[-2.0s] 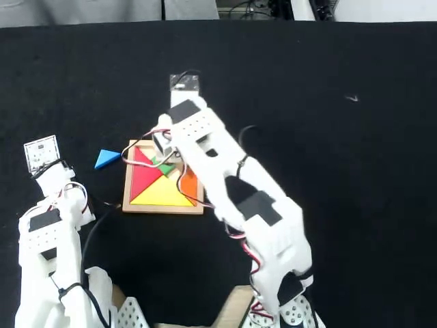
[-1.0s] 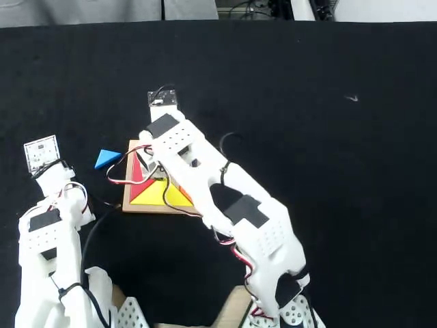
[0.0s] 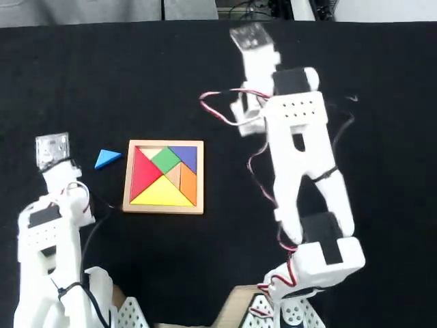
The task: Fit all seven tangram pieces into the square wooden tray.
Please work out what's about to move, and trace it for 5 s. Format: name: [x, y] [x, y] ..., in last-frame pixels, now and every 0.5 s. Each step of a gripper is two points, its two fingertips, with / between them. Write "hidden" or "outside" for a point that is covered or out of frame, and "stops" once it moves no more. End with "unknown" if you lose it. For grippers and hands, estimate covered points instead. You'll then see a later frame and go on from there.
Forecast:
small blue triangle: [106, 158] [106, 158] [106, 158] [106, 158] [103, 163] hidden [76, 172] [76, 172] [76, 172] [78, 171] [74, 176]
left gripper: [77, 208]/[84, 206] [76, 167]/[83, 168] [90, 159]/[98, 159] [115, 152]/[122, 152] [107, 160]/[115, 160] [85, 175]/[94, 173] [70, 171]/[79, 168] [65, 167]/[86, 160] [66, 172]/[94, 168] [69, 172]/[95, 170] [65, 167]/[94, 167]
right gripper: [244, 118]/[253, 115] [260, 157]/[268, 156] stops

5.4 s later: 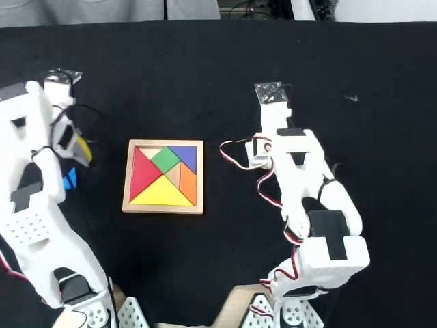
small blue triangle: [70, 180] [67, 181] [65, 181] [66, 179] [72, 175] [73, 175] hidden [74, 171] [75, 168] [102, 46] [122, 10]
left gripper: [60, 162]/[92, 165] [50, 174]/[75, 190] [55, 174]/[79, 194] [59, 172]/[75, 188] [65, 165]/[79, 177] [66, 160]/[87, 176] [63, 167]/[89, 192] [66, 167]/[86, 193] [70, 167]/[83, 185] [68, 170]/[76, 178] [70, 167]/[78, 175]

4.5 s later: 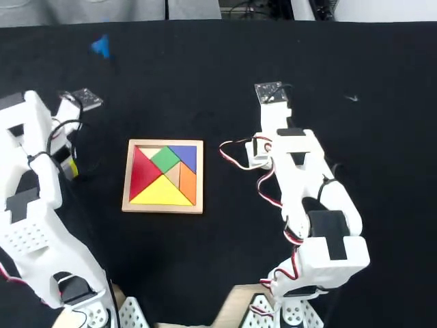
small blue triangle: [102, 46] [122, 10] hidden hidden hidden hidden hidden hidden hidden hidden hidden
left gripper: [68, 170]/[76, 178] [70, 167]/[78, 175] [74, 150]/[83, 156] [81, 135]/[91, 137] [84, 163]/[92, 163] [88, 173]/[96, 172] [92, 183]/[100, 181] [94, 187]/[102, 185] stops
right gripper: [259, 158]/[268, 156] [259, 158]/[268, 156] [260, 158]/[268, 156] [265, 155]/[274, 154] [276, 148]/[285, 147] [271, 168]/[280, 167] [266, 188]/[275, 187] [264, 202]/[273, 200] [265, 211]/[273, 209] [265, 217]/[273, 215] [265, 217]/[273, 215]

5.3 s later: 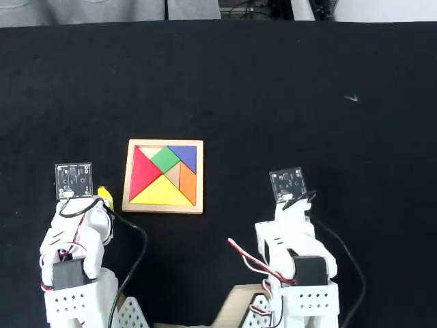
left gripper: [94, 187]/[102, 185] [94, 187]/[102, 185] [94, 187]/[102, 185] [94, 187]/[102, 185] [94, 187]/[102, 185] [94, 187]/[102, 185] [94, 187]/[102, 185] [94, 187]/[102, 185] [97, 186]/[106, 185] [102, 177]/[118, 176] [102, 168]/[130, 168]
right gripper: [265, 217]/[273, 215] [265, 217]/[273, 215] [265, 217]/[273, 215] [265, 217]/[273, 215] [265, 217]/[273, 215] [265, 217]/[273, 215] [265, 217]/[273, 215] [265, 217]/[273, 215] [265, 217]/[273, 215] [260, 219]/[269, 217] [255, 222]/[263, 219]

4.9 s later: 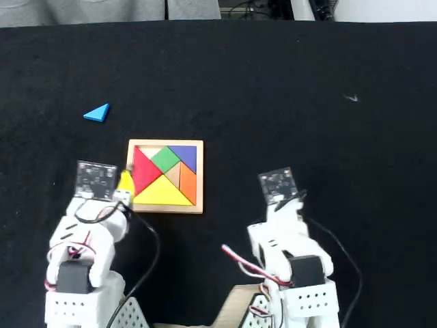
left gripper: [106, 167]/[130, 167] [83, 172]/[129, 172] [86, 164]/[136, 162] [83, 148]/[132, 159] [74, 120]/[119, 136] [81, 109]/[107, 133] [92, 107]/[111, 128] [92, 99]/[108, 111] [91, 102]/[107, 114] [84, 88]/[100, 100] [83, 95]/[97, 104]
right gripper: [256, 221]/[264, 219] [249, 225]/[257, 222] [249, 225]/[257, 222] [242, 184]/[252, 182] [240, 182]/[249, 179] [240, 184]/[249, 181] [236, 193]/[244, 189] stops

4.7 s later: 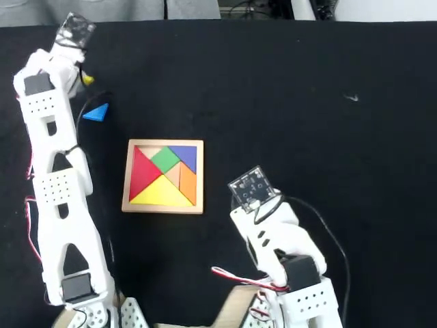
small blue triangle: [98, 113] [101, 120] [117, 138] [117, 138] [116, 139] [114, 140] [116, 142] [119, 143] [121, 142] [128, 135] hidden
left gripper: [81, 74]/[95, 81] [85, 109]/[98, 119] [92, 111]/[115, 126] [100, 127]/[129, 134] [105, 133]/[135, 135] [107, 137]/[131, 146] [112, 138]/[132, 155] [117, 139]/[131, 152] [119, 138]/[132, 150] [129, 131]/[141, 141] [143, 146]/[150, 159]

